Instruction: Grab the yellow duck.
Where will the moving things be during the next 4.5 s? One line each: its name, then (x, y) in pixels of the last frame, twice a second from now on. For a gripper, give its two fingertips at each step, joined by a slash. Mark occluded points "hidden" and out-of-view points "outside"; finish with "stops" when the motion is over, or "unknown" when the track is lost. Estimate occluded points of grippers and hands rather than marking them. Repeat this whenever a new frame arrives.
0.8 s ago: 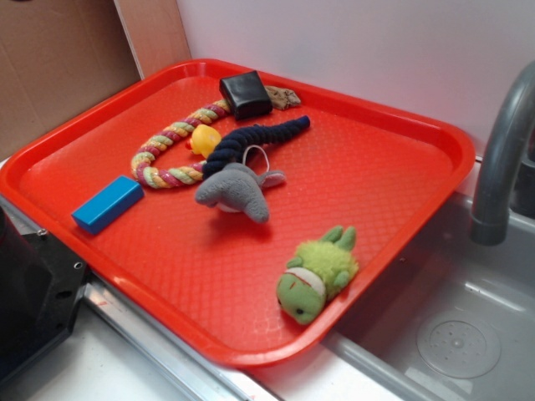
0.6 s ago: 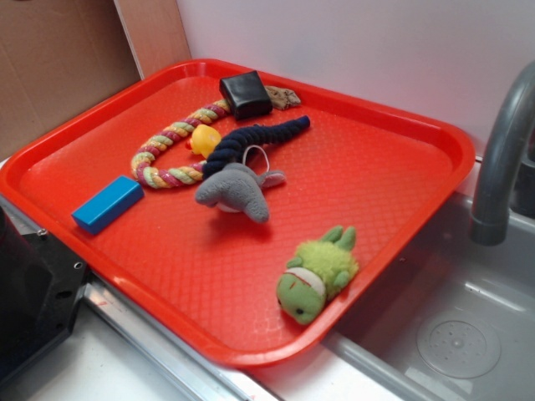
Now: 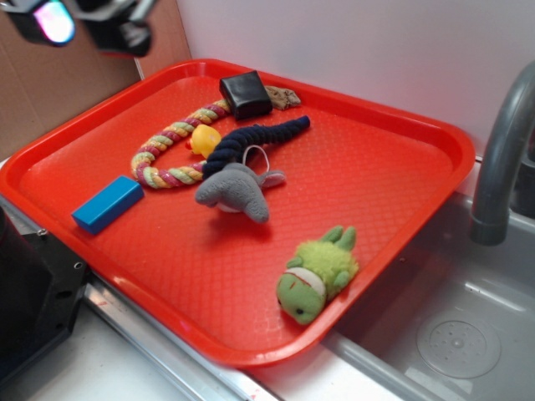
yellow rubber duck: (204, 140) (204, 140) (206, 134) (199, 129) (196, 126) (196, 126) (196, 126) (195, 127) (193, 125) (190, 119)
robot's right gripper: (63, 43)/(124, 50) (153, 101)/(218, 79) (155, 138)/(213, 120) (173, 168)/(228, 153) (195, 143)/(223, 140) (169, 60)/(216, 59) (151, 95)/(193, 111) (158, 127)/(198, 144) (175, 125)/(209, 141) (182, 125)/(207, 136)

